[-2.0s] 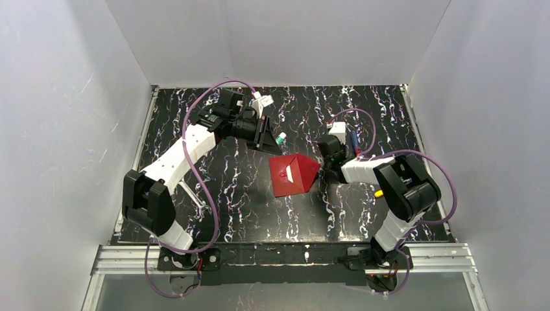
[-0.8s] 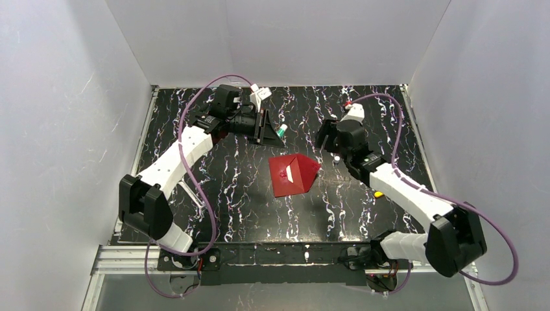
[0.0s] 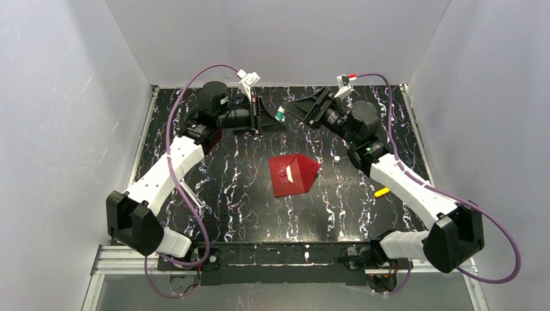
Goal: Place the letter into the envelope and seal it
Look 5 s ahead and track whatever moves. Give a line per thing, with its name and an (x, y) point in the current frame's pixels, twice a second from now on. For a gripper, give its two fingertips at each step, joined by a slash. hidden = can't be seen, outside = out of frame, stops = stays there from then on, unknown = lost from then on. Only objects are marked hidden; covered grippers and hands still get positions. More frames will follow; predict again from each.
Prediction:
green and white glue stick: (279, 116) (280, 118) (280, 123) (278, 127) (279, 121) (279, 106) (279, 99) (277, 98) (275, 95) (274, 95) (269, 100)
robot's left gripper: (285, 128)/(286, 128) (286, 129)/(287, 129) (281, 134)/(288, 135) (280, 137)/(283, 137) (282, 132)/(283, 132) (284, 106)/(285, 106) (284, 106)/(285, 105) (282, 106)/(283, 106) (280, 104)/(280, 105) (277, 100)/(278, 99) (273, 107)/(274, 105)
robot's right gripper: (284, 103)/(290, 109) (280, 105)/(283, 108) (279, 112)/(280, 112) (273, 120)/(275, 120) (274, 115)/(284, 115) (279, 119)/(286, 118) (276, 114)/(279, 114) (272, 115)/(273, 114) (271, 116)/(269, 115) (263, 111)/(277, 107) (265, 113)/(278, 108)

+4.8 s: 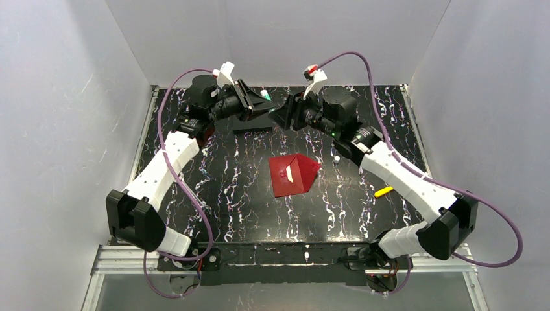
green and white glue stick: (269, 101) (269, 99) (272, 99) (273, 100) (275, 100) (274, 99) (270, 98) (270, 96) (271, 95) (270, 94) (267, 89)
robot's left gripper: (273, 106)/(274, 104) (273, 106)/(274, 104) (275, 106)/(276, 105) (277, 105)/(276, 105) (267, 94)/(266, 92) (269, 96)/(268, 90) (273, 95)/(273, 93) (274, 92)/(274, 91) (274, 92)/(274, 91) (274, 93)/(274, 92) (269, 86)/(269, 86)
robot's right gripper: (269, 114)/(280, 110) (268, 114)/(270, 113) (273, 114)/(273, 114) (277, 112)/(276, 113) (278, 112)/(279, 111) (275, 109)/(276, 109) (269, 107)/(270, 108) (270, 111)/(275, 112) (272, 110)/(275, 111) (272, 106)/(272, 107) (270, 101)/(270, 101)

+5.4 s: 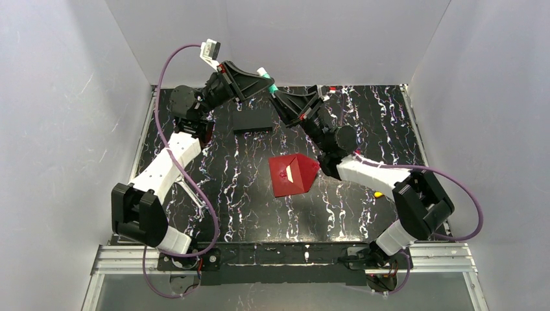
green and white glue stick: (268, 82) (263, 94) (262, 107) (263, 109) (264, 98) (264, 83) (263, 84) (263, 84) (261, 84) (260, 89) (260, 100)
robot's left gripper: (272, 80)/(271, 80) (265, 85)/(265, 85) (265, 106)/(266, 105) (266, 108)/(266, 107) (266, 101)/(266, 101) (266, 81)/(266, 83) (264, 82)/(265, 84) (267, 83)/(267, 85) (264, 83)/(265, 85) (260, 90)/(264, 102) (246, 91)/(249, 104)
robot's right gripper: (276, 91)/(273, 93) (298, 93)/(290, 103) (273, 122)/(286, 118) (264, 120)/(271, 118) (266, 111)/(269, 112) (280, 85)/(276, 88) (294, 74)/(277, 87) (272, 77)/(259, 92) (262, 82)/(259, 85) (264, 80)/(261, 84) (256, 101)/(255, 106)

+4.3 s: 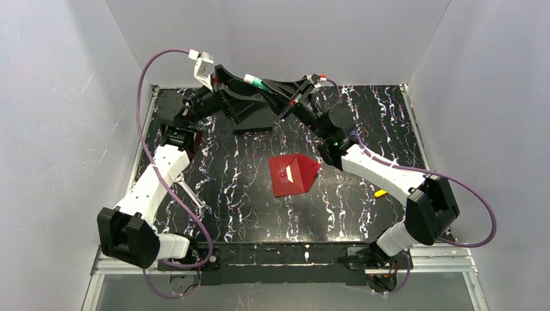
green and white glue stick: (260, 85) (260, 96) (260, 108) (257, 110) (256, 110) (255, 110) (252, 109) (249, 109) (266, 120) hidden hidden
robot's left gripper: (263, 88)/(266, 100) (247, 90)/(251, 101) (249, 98)/(250, 105) (250, 104)/(250, 109) (250, 109)/(250, 111) (250, 110)/(250, 111) (249, 109)/(249, 110) (246, 107)/(247, 108) (239, 122)/(245, 128) (237, 141)/(242, 139) (270, 158)/(272, 157)
robot's right gripper: (263, 81)/(259, 85) (259, 92)/(257, 97) (255, 105)/(254, 111) (255, 107)/(254, 113) (254, 107)/(254, 113) (253, 105)/(253, 113) (246, 105)/(247, 112) (244, 103)/(244, 110) (256, 115)/(258, 118) (284, 132)/(289, 131) (287, 160)/(293, 159)

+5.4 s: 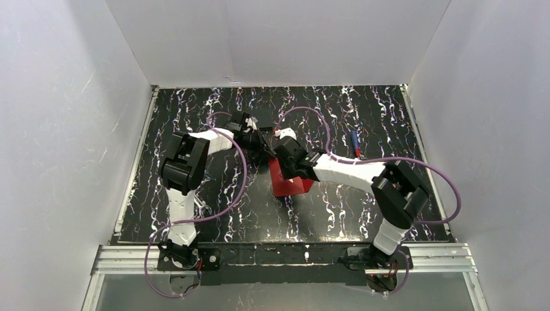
robot's right gripper: (284, 172)/(290, 171) (281, 174)/(287, 173) (280, 169)/(285, 167) (280, 171)/(285, 170) (281, 174)/(286, 172) (280, 170)/(285, 168) (281, 174)/(286, 172) (279, 168)/(285, 166) (283, 174)/(288, 173) (280, 166)/(285, 164) (311, 149)/(316, 151)

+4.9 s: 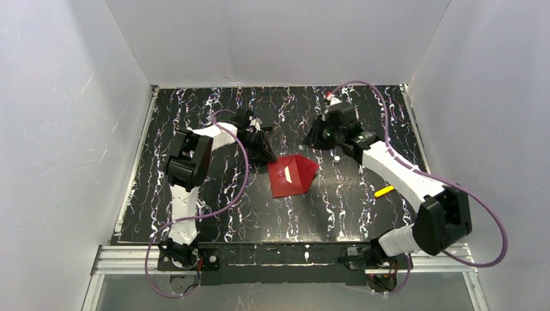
green and white glue stick: (307, 143) (337, 170) (339, 168) (341, 161) hidden hidden hidden hidden hidden (341, 161) (341, 161)
robot's left gripper: (275, 161)/(277, 160) (269, 161)/(280, 154) (263, 162)/(275, 156) (267, 162)/(270, 161) (272, 169)/(272, 169) (272, 176)/(272, 176) stops
robot's right gripper: (303, 143)/(308, 143) (335, 169)/(337, 173) (338, 164)/(340, 174) (340, 160)/(342, 163) (315, 174)/(315, 174) (290, 166)/(292, 167) (282, 172)/(284, 172) (277, 175)/(279, 174) (279, 176)/(282, 174) (283, 179)/(287, 177) (288, 180)/(291, 178)

